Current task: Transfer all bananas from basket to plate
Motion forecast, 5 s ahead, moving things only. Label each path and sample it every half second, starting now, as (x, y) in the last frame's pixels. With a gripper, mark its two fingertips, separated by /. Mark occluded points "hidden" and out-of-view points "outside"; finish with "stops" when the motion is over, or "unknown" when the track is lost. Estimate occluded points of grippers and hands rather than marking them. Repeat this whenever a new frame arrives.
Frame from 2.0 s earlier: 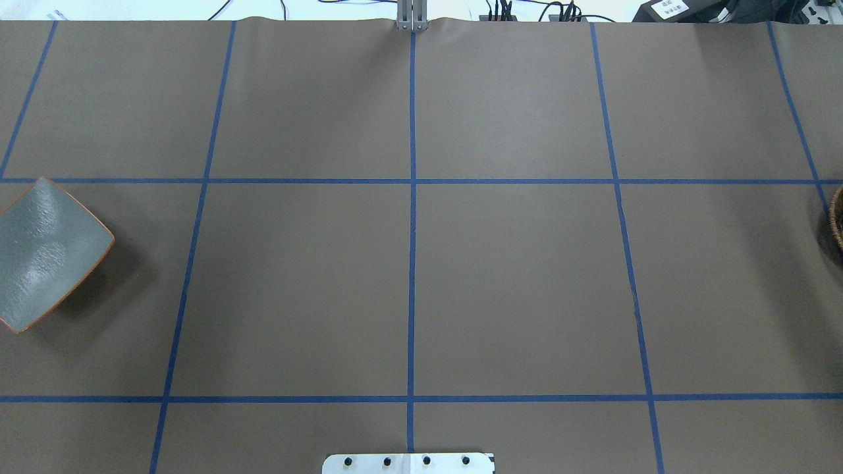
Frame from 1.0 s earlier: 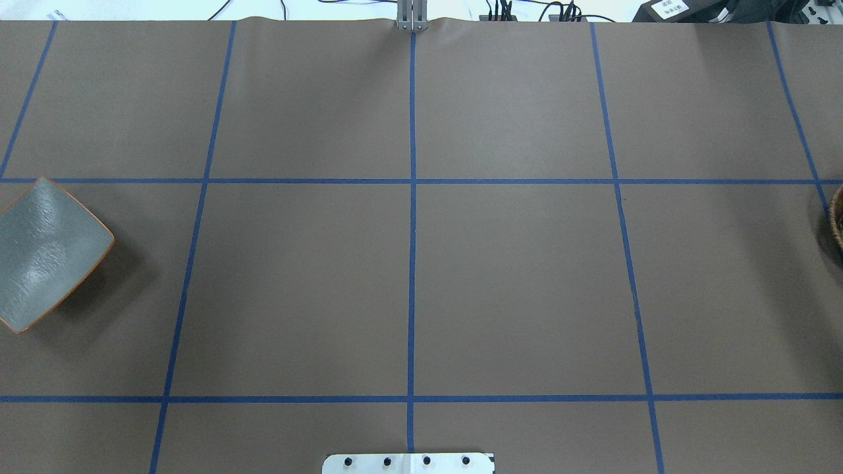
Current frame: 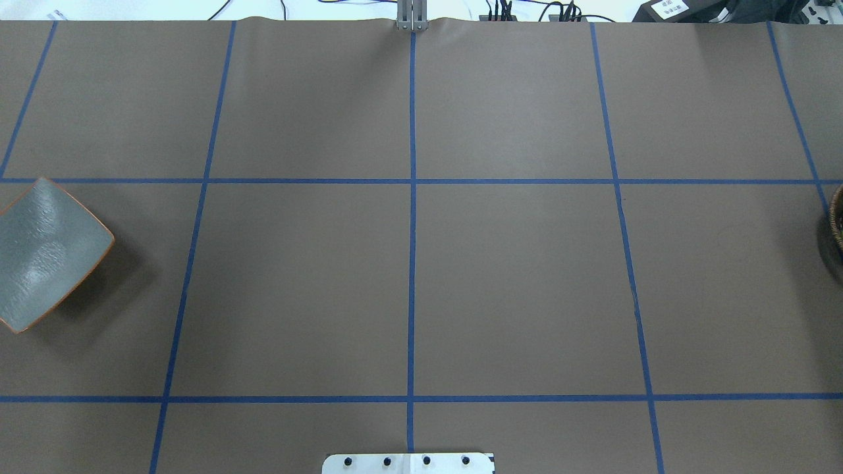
yellow banana: hidden hidden hidden hidden hidden hidden hidden (814, 8) (729, 19) (590, 39) (487, 78)
robot's left gripper: outside outside outside outside outside outside outside outside (62, 30)/(104, 24) (175, 60)/(220, 27) (244, 107)/(289, 63)
robot's right gripper: outside outside outside outside outside outside outside outside (738, 53)/(757, 41) (600, 91)/(617, 73) (500, 132)/(516, 110)

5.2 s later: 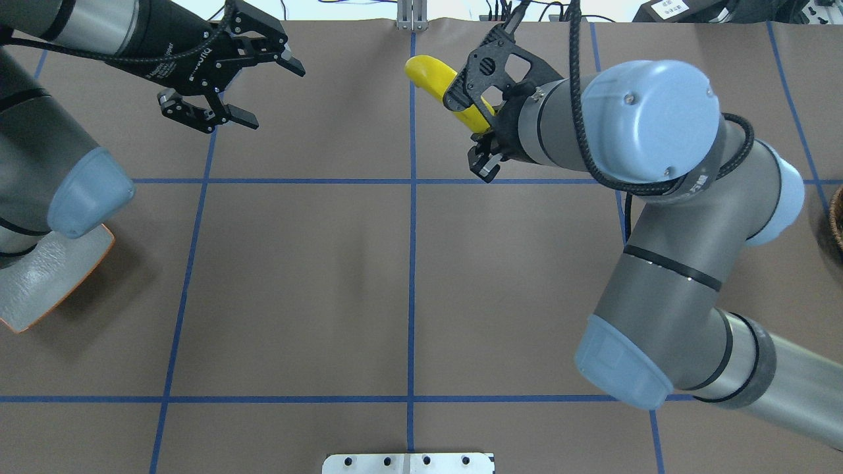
yellow banana: (450, 92) (405, 119) (378, 135) (371, 141) (368, 142) (369, 143) (367, 147) (351, 159) (318, 174) (283, 190) (223, 208)
robot's left gripper: (258, 120)/(301, 72) (295, 143)/(337, 91) (316, 149)/(357, 97) (324, 148)/(365, 97) (330, 149)/(365, 106) (343, 141)/(361, 119) (341, 139)/(359, 117) (316, 141)/(334, 118) (267, 160)/(286, 140) (252, 165)/(270, 145) (205, 179)/(224, 163)
robot's right gripper: (475, 140)/(491, 118) (431, 169)/(446, 144) (410, 186)/(425, 162) (403, 195)/(418, 170) (401, 196)/(416, 170) (400, 195)/(415, 170) (388, 207)/(431, 162) (459, 148)/(511, 107) (576, 80)/(625, 48) (641, 65)/(689, 31) (726, 46)/(770, 11)

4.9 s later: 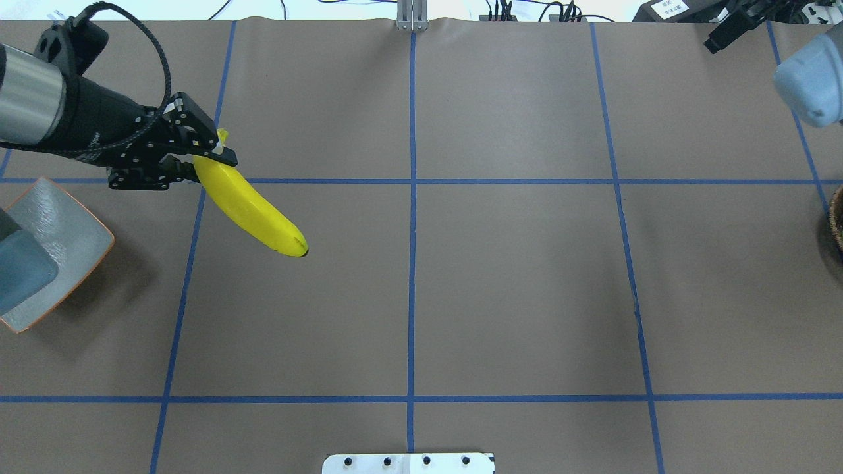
yellow banana: (245, 204) (139, 222) (43, 241) (12, 250) (5, 247) (7, 237) (8, 233) (8, 235) (6, 242) (43, 213) (43, 230)
robot's left gripper: (221, 176)/(240, 158) (122, 191)/(142, 181) (33, 209)/(51, 206) outside/(14, 222) outside/(5, 218) outside/(9, 208) outside/(16, 200) outside/(8, 211) outside/(5, 215) outside/(10, 211) outside/(14, 206)
robot's right gripper: (704, 51)/(749, 15) (807, 53)/outside outside outside outside outside stops

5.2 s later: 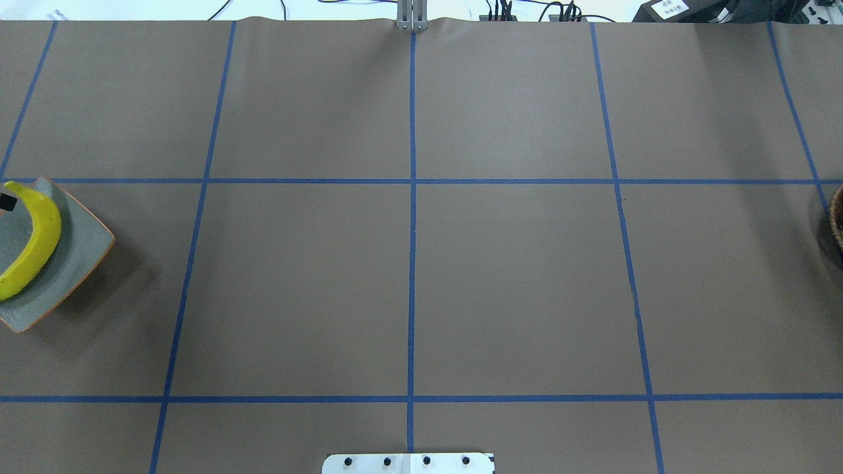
yellow banana: (38, 241) (30, 259) stops
robot's left gripper: outside/(15, 204) outside/(28, 187) (8, 160)/(42, 167) (11, 155)/(45, 163) (12, 153)/(46, 161) (10, 154)/(44, 163) stops

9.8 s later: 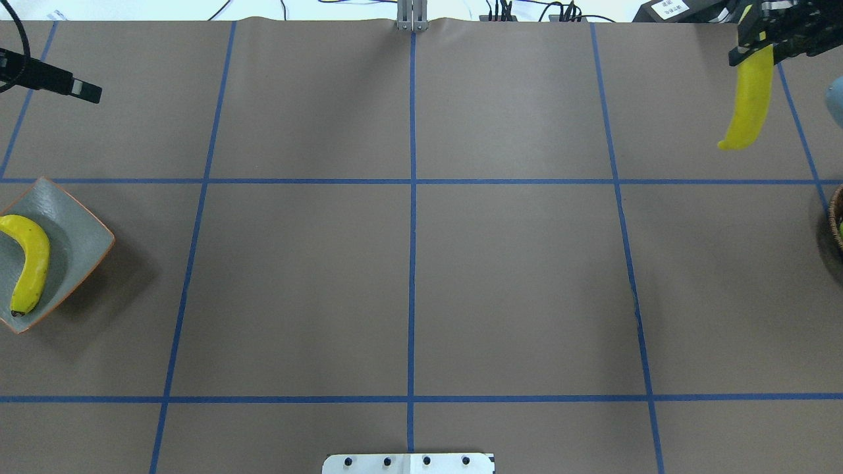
yellow banana: (751, 86) (638, 90) (543, 109) (479, 125) (406, 114) (366, 104) (347, 111) (345, 132) (341, 139) stops
robot's left gripper: (64, 89)/(98, 98) (147, 58)/(185, 70) (194, 51)/(235, 66) (229, 73)/(272, 91) (276, 113)/(322, 135) (301, 139)/(346, 165) (315, 147)/(357, 173) (319, 148)/(358, 172) (322, 150)/(357, 171) (332, 156)/(351, 167) (330, 157)/(348, 168)
robot's right gripper: (730, 63)/(756, 67) (619, 64)/(645, 74) (532, 80)/(558, 96) (473, 95)/(499, 112) (407, 78)/(432, 97) (376, 64)/(401, 83) (358, 68)/(382, 87) (356, 94)/(380, 111) (351, 100)/(376, 118) (351, 100)/(376, 118) (338, 88)/(386, 120)

